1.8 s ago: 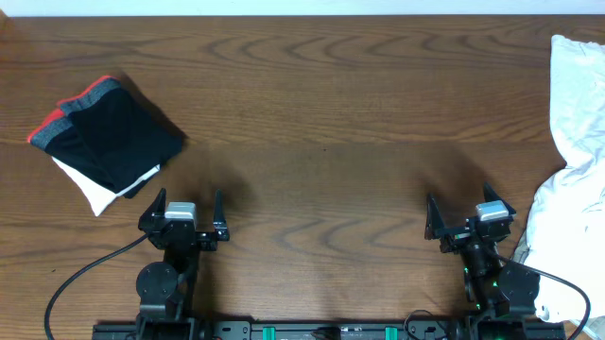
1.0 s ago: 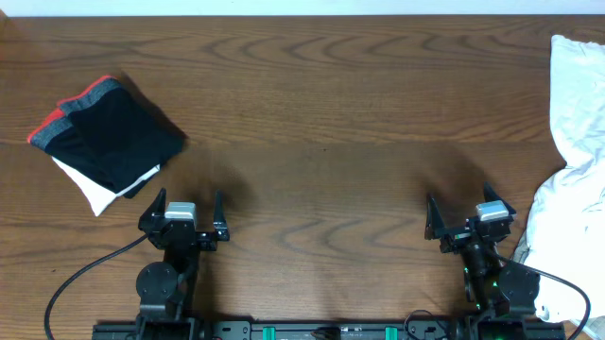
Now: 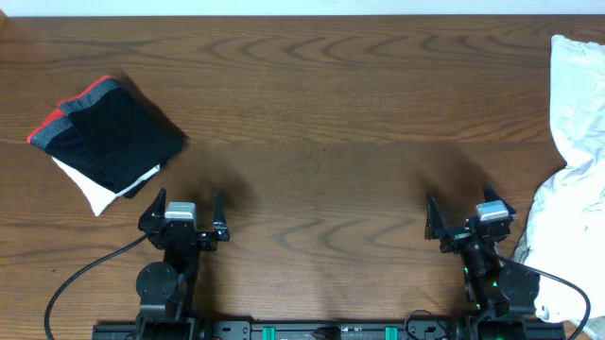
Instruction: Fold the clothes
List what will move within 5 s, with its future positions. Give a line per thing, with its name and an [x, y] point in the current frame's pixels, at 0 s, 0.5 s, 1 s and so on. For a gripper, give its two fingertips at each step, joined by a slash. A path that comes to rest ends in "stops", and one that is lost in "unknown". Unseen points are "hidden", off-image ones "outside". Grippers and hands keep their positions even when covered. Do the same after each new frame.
robot's left gripper: [167, 193]/[218, 195] [167, 193]/[218, 195] [167, 193]/[218, 195] [167, 193]/[217, 195] [163, 193]/[213, 191] [169, 188]/[219, 186] [173, 184]/[223, 183] stops
robot's right gripper: [429, 194]/[480, 184] [429, 194]/[480, 184] [429, 193]/[479, 185] [434, 193]/[483, 189] [456, 198]/[509, 204] [462, 187]/[515, 198] [538, 208]/[574, 254] [569, 268]/[578, 314] [560, 278]/[563, 318] [555, 294]/[556, 306] [557, 282]/[557, 282]

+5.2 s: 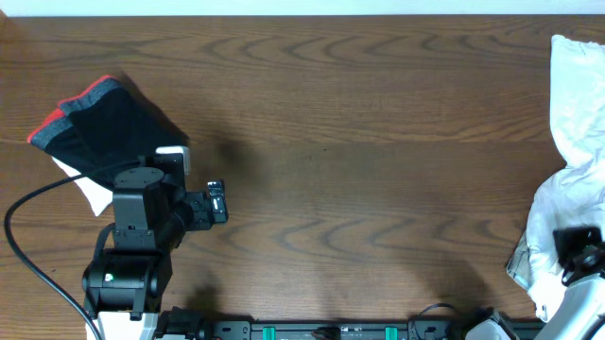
white Puma T-shirt: [579, 184] [563, 156] [524, 162] [523, 161] [522, 161] [522, 161] [522, 161] [522, 161] [515, 153] [445, 107] [421, 95]
robot's left gripper: [173, 183]/[223, 182] [173, 182]/[223, 181] [173, 182]/[223, 181] [224, 149]/[271, 156] [342, 120]/[378, 147] [401, 122]/[430, 156] [415, 140]/[439, 175] [427, 150]/[433, 159] [401, 118]/[402, 118] [235, 50]/[263, 52] [297, 127]/[333, 132]
robot's right gripper: [570, 235]/[570, 235] [430, 160]/[430, 160] [395, 172]/[412, 170] [505, 186]/[543, 212] [527, 207]/[563, 248] [522, 211]/[559, 252] stops

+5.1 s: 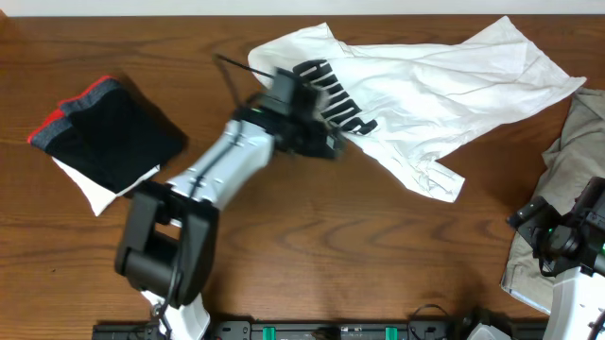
white Puma T-shirt: [420, 94] [420, 94] [420, 94] [420, 94] [420, 94] [419, 95] [409, 100] [381, 113] [360, 121] stops
robot's left gripper: [317, 141]/[353, 149] [359, 152]/[397, 162] [363, 151]/[393, 154] [368, 154]/[396, 156] [375, 153]/[397, 155] [381, 154]/[382, 154] [371, 162]/[371, 163] [284, 165]/[285, 164] [251, 173]/[252, 173] [238, 170]/[253, 169] [233, 170]/[258, 168]
robot's right gripper: [521, 216]/[556, 254] [521, 216]/[555, 255] [520, 216]/[555, 255] [520, 216]/[555, 255] [520, 216]/[555, 255] [520, 216]/[555, 255] [520, 216]/[555, 255] [521, 216]/[555, 255] [521, 199]/[553, 235] [496, 196]/[523, 228] [507, 211]/[536, 242]

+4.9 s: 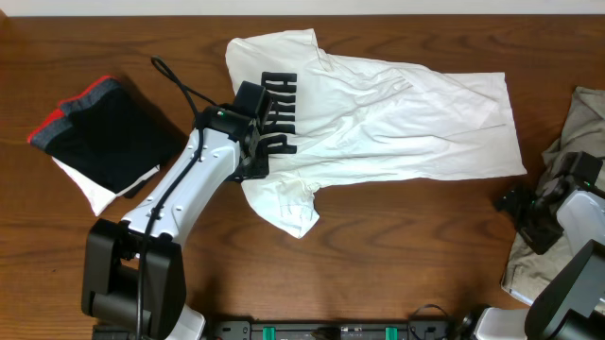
khaki garment: [569, 213] [569, 213] [569, 213] [569, 213] [569, 213] [569, 213] [573, 213] [579, 213] stops
robot's left gripper: [235, 170]/[256, 168] [232, 178]/[263, 176] [234, 180]/[265, 178] [234, 180]/[265, 178] [234, 180]/[265, 178] [234, 180]/[265, 178] [234, 179]/[266, 177] [235, 179]/[266, 177] [233, 187]/[265, 184] [240, 189]/[268, 183] [263, 186]/[264, 186]
robot's right gripper: [500, 208]/[527, 239] [544, 222]/[569, 258] [536, 201]/[560, 235] [520, 204]/[529, 214] [532, 228]/[542, 241] [537, 213]/[546, 227] [514, 208]/[524, 220] [540, 223]/[551, 237] [530, 176]/[544, 196] [496, 175]/[514, 191] [512, 171]/[525, 181]

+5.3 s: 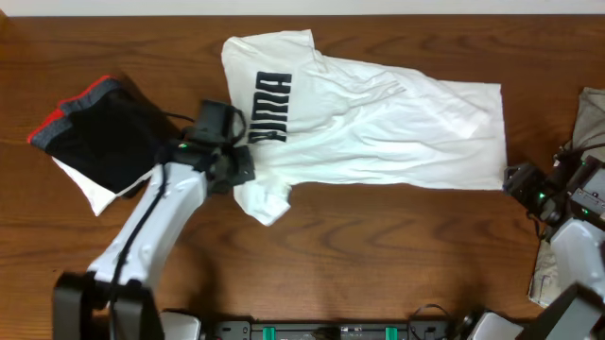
white Puma T-shirt: [347, 124] [342, 125] [342, 125] [363, 136] [362, 168] [344, 191] [365, 157] [368, 102] [375, 114] [382, 149] [382, 149]
robot's left gripper: [241, 168]/[242, 168] [240, 166]/[241, 166] [240, 166]/[241, 166] [231, 153]/[232, 153] [138, 139]/[139, 139] [133, 134]/[134, 133] [203, 33]/[204, 32] [191, 10]/[192, 10] [240, 156]/[256, 154] [230, 156]/[258, 154] [232, 160]/[248, 158]
robot's right gripper: [507, 169]/[525, 184] [480, 176]/[498, 189] [493, 183]/[493, 183] [518, 161]/[518, 161] outside outside [565, 78]/[565, 78] outside [572, 165]/[572, 165] [580, 183]/[580, 183] [578, 182]/[578, 182]

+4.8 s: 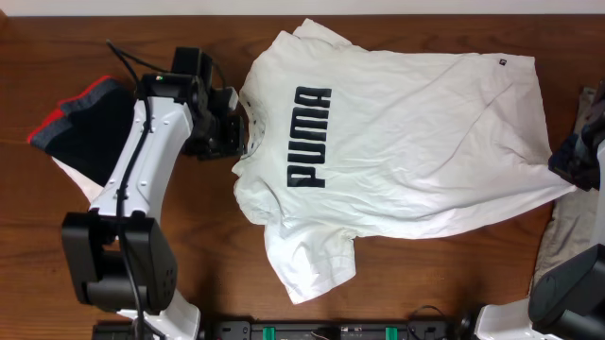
white Puma T-shirt: [382, 149] [382, 149] [379, 147] [369, 139] [363, 136] [363, 137] [364, 137] [365, 136] [366, 129] [364, 137] [359, 144]
robot's left gripper: [230, 152]/[247, 151] [239, 175]/[253, 173] [245, 174]/[245, 174] [221, 154]/[221, 154] [201, 171]/[220, 164] [220, 193]/[241, 187] [239, 221]/[259, 216] [250, 215]/[250, 214] [225, 181]/[226, 180] [223, 188]/[224, 188] [219, 196]/[220, 195]
robot's right gripper: [580, 182]/[580, 182] [578, 181]/[578, 181] [577, 181]/[577, 181] [565, 184]/[565, 184] [561, 184]/[561, 184] [561, 184]/[561, 184] [560, 184]/[560, 184] [560, 184]/[560, 184] [558, 190]/[558, 190] [554, 200]/[554, 200] [558, 211]/[558, 211]

